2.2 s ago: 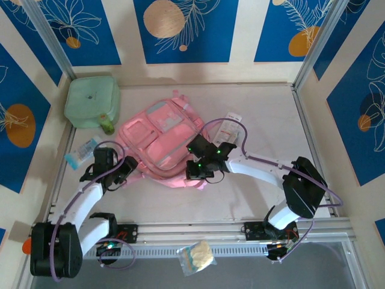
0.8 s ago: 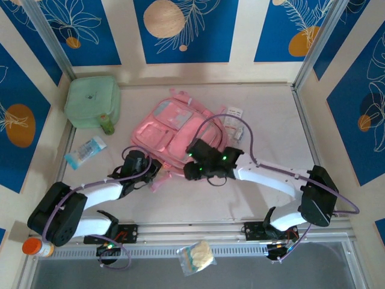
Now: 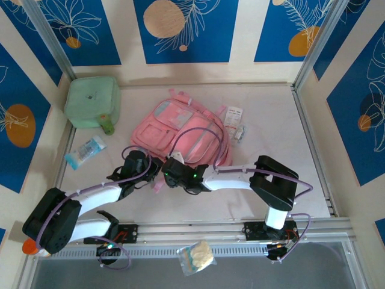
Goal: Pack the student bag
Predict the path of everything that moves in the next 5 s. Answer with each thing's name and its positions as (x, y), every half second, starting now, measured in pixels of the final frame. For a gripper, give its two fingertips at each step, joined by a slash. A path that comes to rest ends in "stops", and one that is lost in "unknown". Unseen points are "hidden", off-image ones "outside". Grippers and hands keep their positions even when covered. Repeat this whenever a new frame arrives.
robot's left gripper: (163, 163)/(163, 162) (163, 162)/(163, 162) (163, 161)/(163, 160) (156, 159)/(157, 159) (156, 159)/(157, 159) (155, 159)/(156, 159) (150, 150)/(150, 150) (145, 145)/(150, 139) (159, 164)/(164, 156) (168, 169)/(171, 162) (170, 164)/(171, 164)
robot's right gripper: (170, 174)/(176, 172) (170, 171)/(177, 169) (175, 169)/(175, 169) (191, 176)/(191, 176) (191, 174)/(194, 173) (192, 172)/(192, 172) (203, 172)/(203, 171) (187, 173)/(187, 173) stops

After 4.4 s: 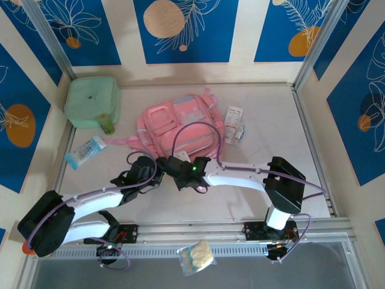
pink backpack: (180, 132) (179, 133) (177, 134) (176, 135) (177, 134) (177, 135) (177, 135) (176, 134) (172, 134) stops
robot's left gripper: (165, 170)/(170, 162) (171, 165)/(171, 164) (154, 158)/(154, 158) (145, 151)/(146, 150) (149, 162)/(154, 154) (161, 169)/(165, 161) (162, 168)/(164, 165) (152, 164)/(152, 163) (138, 156)/(138, 155) (145, 164)/(151, 155) (163, 177)/(170, 165)
robot's right gripper: (186, 176)/(186, 175) (187, 174)/(187, 174) (198, 170)/(198, 170) (187, 170)/(187, 170) (185, 171)/(186, 171) (186, 173)/(186, 173) (187, 173)/(187, 173) (189, 170)/(189, 170) (189, 168)/(189, 168) (187, 170)/(188, 170) (188, 171)/(188, 171)

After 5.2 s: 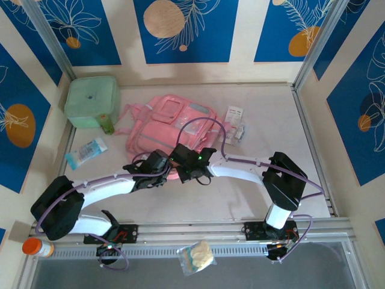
robot's left gripper: (165, 174)/(169, 167) (152, 168)/(152, 167) (142, 169)/(145, 166) (153, 165)/(161, 161) (169, 163)/(175, 160) (169, 170)/(173, 169) (169, 173)/(172, 172) (161, 165)/(163, 164) (166, 153)/(175, 152) (184, 156)/(193, 155) (175, 161)/(182, 161)
robot's right gripper: (188, 171)/(188, 171) (195, 167)/(195, 167) (199, 164)/(199, 164) (199, 141)/(209, 144) (195, 143)/(206, 149) (198, 143)/(201, 145) (199, 142)/(200, 142) (198, 141)/(198, 142) (196, 140)/(196, 140) (200, 138)/(200, 138) (195, 146)/(201, 154)

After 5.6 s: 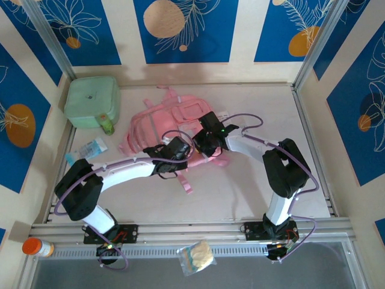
robot's left gripper: (176, 162)/(182, 161) (184, 155)/(191, 154) (188, 153)/(194, 152) (188, 150)/(191, 150) (186, 151)/(186, 151) (166, 161)/(166, 161) (182, 151)/(188, 150) (183, 152)/(190, 151) (187, 150)/(190, 150) (186, 149)/(186, 148) (166, 160)/(167, 160)
robot's right gripper: (196, 147)/(196, 147) (195, 144)/(195, 144) (196, 142)/(196, 142) (196, 141)/(196, 141) (195, 140)/(195, 140) (197, 140)/(197, 141) (196, 141)/(196, 141) (196, 141)/(196, 141) (198, 140)/(198, 140) stops

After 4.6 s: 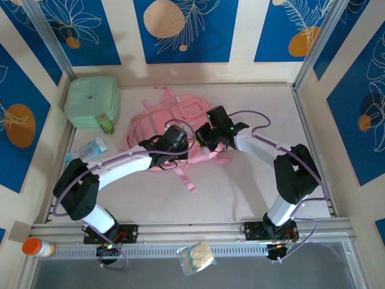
pink backpack: (174, 131) (175, 131) (174, 132) (171, 133) (170, 134) (170, 134) (174, 136) (178, 138) (177, 137) (174, 137) (166, 136)
robot's left gripper: (183, 150)/(183, 150) (167, 161)/(167, 161) (168, 162)/(168, 162) (172, 162)/(172, 162) (176, 161)/(176, 161) (175, 161)/(175, 161) (157, 165)/(157, 165) (162, 165)/(162, 165) (163, 164)/(163, 164) (161, 163)/(161, 163) (157, 166)/(157, 166)
robot's right gripper: (197, 140)/(197, 140) (199, 140)/(200, 140) (199, 141)/(199, 141) (200, 126)/(200, 126) (191, 141)/(197, 148) (181, 147)/(182, 147) (200, 139)/(200, 139) (194, 147)/(203, 154) (178, 153)/(185, 160) (178, 151)/(178, 151) (193, 137)/(193, 137)

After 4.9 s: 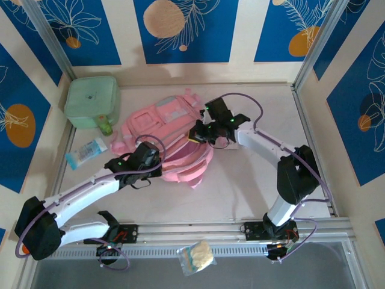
flat white stationery pack: (229, 130) (229, 130) (229, 130) (229, 130) (229, 130) (229, 146) (230, 159) (230, 161) (230, 161) stops
robot's left gripper: (157, 167)/(158, 167) (147, 159)/(147, 159) (145, 158)/(147, 158) (156, 163)/(164, 162) (179, 157)/(188, 156) (184, 154)/(193, 154) (193, 158)/(202, 158) (219, 167)/(223, 167) (222, 169)/(222, 169) stops
robot's right gripper: (190, 138)/(190, 138) (194, 135)/(195, 135) (194, 136)/(200, 137) (218, 137)/(228, 140) (224, 130)/(232, 131) (225, 142)/(234, 142) (227, 174)/(238, 175) (237, 169)/(246, 175) (234, 171)/(244, 178) (228, 171)/(238, 178) (225, 165)/(233, 171)

